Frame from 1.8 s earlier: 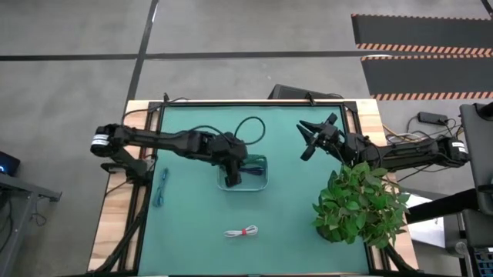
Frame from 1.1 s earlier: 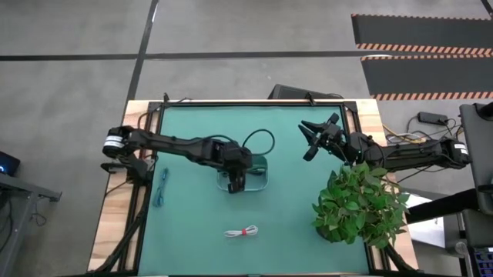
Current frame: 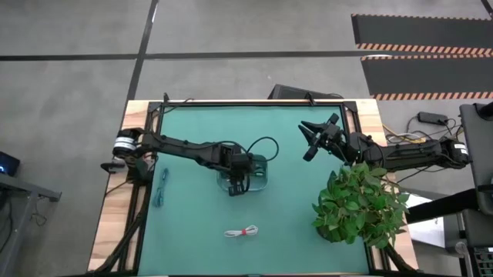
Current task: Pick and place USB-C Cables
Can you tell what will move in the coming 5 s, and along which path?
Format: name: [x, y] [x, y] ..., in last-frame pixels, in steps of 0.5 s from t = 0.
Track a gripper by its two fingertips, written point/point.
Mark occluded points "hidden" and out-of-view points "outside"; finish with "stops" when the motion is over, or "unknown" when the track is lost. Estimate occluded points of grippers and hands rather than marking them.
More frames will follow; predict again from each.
robot's left gripper: [243, 175]/[243, 175] [243, 176]/[243, 177] [243, 177]/[243, 177] [243, 177]/[243, 178] [242, 177]/[242, 179] [242, 177]/[242, 178] [242, 177]/[242, 179] [242, 177]/[242, 179] [242, 174]/[242, 181] [243, 169]/[243, 176] [232, 165]/[234, 173]

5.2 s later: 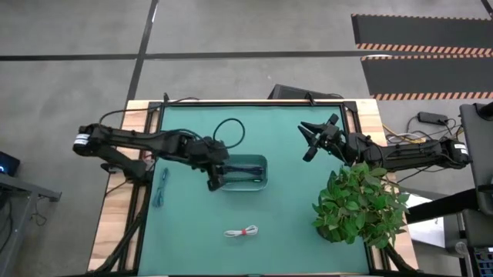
teal cable: [160, 188] [160, 188] [160, 188] [160, 188] [160, 188] [160, 188] [161, 188] [166, 184] [185, 171] [212, 156] [233, 148]
robot's left gripper: [225, 165]/[227, 172] [192, 169]/[197, 175] [168, 178]/[174, 182] [163, 178]/[168, 183] [162, 178]/[168, 183] [163, 179]/[168, 184] [167, 182]/[168, 183] [169, 180]/[170, 181] [190, 162]/[191, 163] [219, 148]/[219, 148] [242, 145]/[243, 146]

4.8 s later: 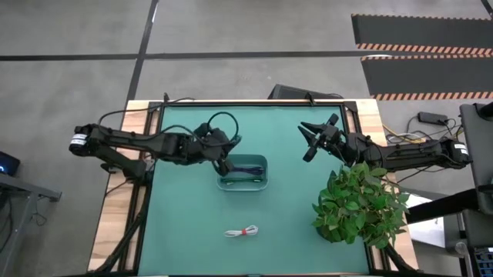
teal cable: [229, 147] [238, 148] [248, 150] [255, 151] [255, 150] [255, 150] [255, 149] [254, 149] [246, 147] [242, 149] [241, 152]
robot's left gripper: [233, 145]/[233, 145] [252, 149]/[252, 150] [253, 151]/[254, 152] [253, 150]/[253, 151] [253, 149]/[253, 150] [253, 148]/[253, 149] [253, 147]/[253, 150] [248, 145]/[249, 155] [219, 133]/[222, 146] [200, 120]/[205, 132] [202, 121]/[208, 133]
robot's right gripper: [298, 126]/[300, 123] [287, 143]/[288, 139] [277, 151]/[278, 146] [261, 157]/[260, 146] [254, 157]/[253, 145] [254, 153]/[253, 148] [253, 151]/[253, 150] [253, 152]/[253, 150] [246, 149]/[246, 148] [247, 146]/[248, 145] [247, 158]/[247, 157]

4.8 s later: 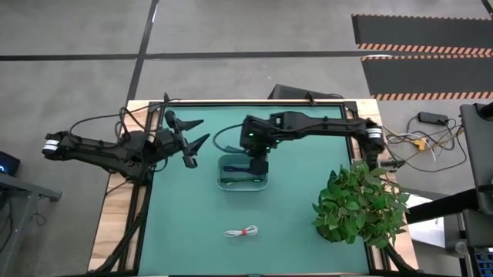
teal cable: [241, 151] [240, 155] [240, 159] [240, 163] [241, 169] [241, 172] [241, 174] stops
robot's right gripper: [248, 155]/[248, 154] [243, 161]/[243, 160] [246, 163]/[246, 162] [245, 165]/[245, 164] [244, 171]/[244, 170] [244, 173]/[244, 172] [243, 171]/[243, 170] [242, 172]/[242, 170] [242, 173]/[242, 168] [239, 171]/[239, 167] [234, 178]/[233, 174]

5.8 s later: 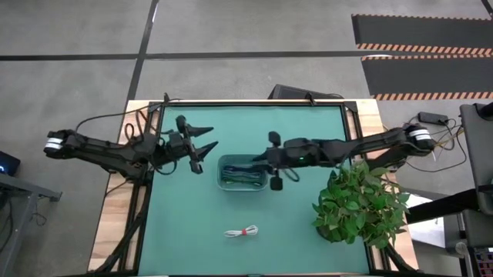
robot's left gripper: [211, 128]/[215, 140] [223, 140]/[226, 153] [238, 158]/[239, 171] [253, 180]/[255, 193] [248, 206]/[250, 218] [244, 218]/[246, 230] [240, 226]/[242, 237] [238, 228]/[239, 240] [237, 228]/[239, 239] [236, 229]/[237, 237] [235, 233]/[235, 236]
robot's right gripper: [250, 166]/[250, 161] [270, 158]/[270, 154] [280, 157]/[281, 152] [286, 157]/[286, 152] stops

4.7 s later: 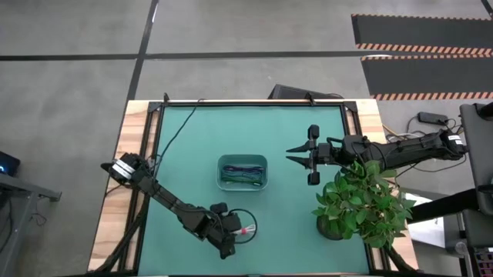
white cable with red tie: [241, 232] [241, 232] [241, 226] [243, 213] [246, 199] [247, 185] [246, 172] [245, 167] stops
robot's left gripper: [236, 230]/[237, 236] [235, 234]/[235, 236] [235, 235]/[235, 236] [239, 227]/[239, 229] [238, 203]/[238, 204] [243, 183]/[243, 184] [240, 170]/[240, 171] [239, 167]/[239, 168] stops

